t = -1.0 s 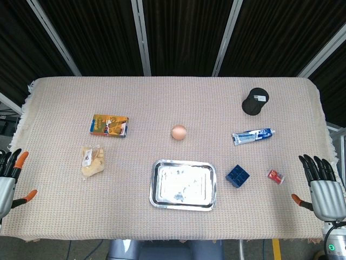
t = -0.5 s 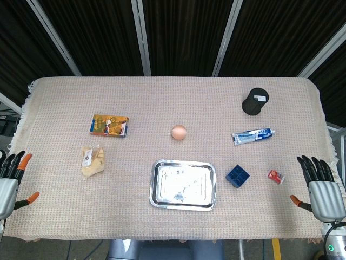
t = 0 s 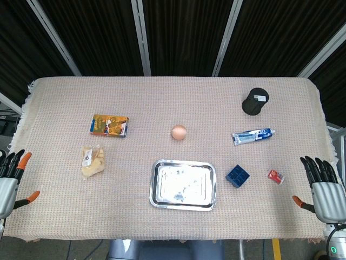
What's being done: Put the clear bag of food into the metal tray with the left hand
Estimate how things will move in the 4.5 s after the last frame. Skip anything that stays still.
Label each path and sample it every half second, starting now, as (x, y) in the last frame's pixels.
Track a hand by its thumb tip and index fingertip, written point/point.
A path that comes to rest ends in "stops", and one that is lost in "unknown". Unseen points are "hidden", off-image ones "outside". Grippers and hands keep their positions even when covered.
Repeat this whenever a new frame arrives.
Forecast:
clear bag of food: (93, 161) (93, 161) (93, 161) (93, 161) (96, 160) (109, 159) (144, 167) (171, 184) (175, 192) (175, 192)
left robot hand: (39, 192)/(30, 153) (46, 190)/(40, 152) (68, 181)/(71, 144) (87, 174)/(91, 140) (97, 167)/(101, 144) (110, 165)/(115, 147) (141, 174)/(151, 156) (165, 188)/(182, 165) (144, 181)/(157, 147) (106, 167)/(110, 131)
right robot hand: (294, 197)/(301, 158) (294, 197)/(302, 158) (294, 198)/(302, 159) (293, 199)/(301, 161) (293, 200)/(302, 161) (292, 200)/(301, 161) (292, 201)/(300, 162) (293, 201)/(302, 162) (296, 198)/(307, 160) (299, 194)/(311, 157)

